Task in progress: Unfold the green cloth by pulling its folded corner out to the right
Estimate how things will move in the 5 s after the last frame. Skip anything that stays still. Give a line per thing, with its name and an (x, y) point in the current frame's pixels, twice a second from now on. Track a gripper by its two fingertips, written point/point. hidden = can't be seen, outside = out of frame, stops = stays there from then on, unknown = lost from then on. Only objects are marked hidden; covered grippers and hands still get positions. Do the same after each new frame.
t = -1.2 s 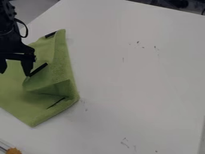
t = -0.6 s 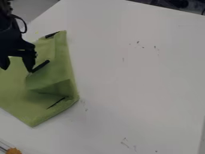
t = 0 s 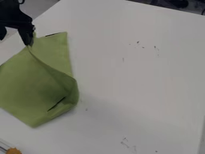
green cloth: (37, 79) (39, 81) (39, 81) (39, 81) (39, 81) (39, 81) (40, 82) (44, 81) (53, 77) (62, 74) (73, 73)
black robot gripper: (1, 40)/(28, 45) (8, 33)/(32, 40) (20, 49)/(42, 54) (22, 71)/(43, 73) (24, 76)/(39, 77) (25, 76)/(34, 78) (31, 76)/(35, 77) (62, 69)/(65, 70) (103, 65)/(106, 66) (117, 62)/(121, 63) (128, 60)/(143, 65)

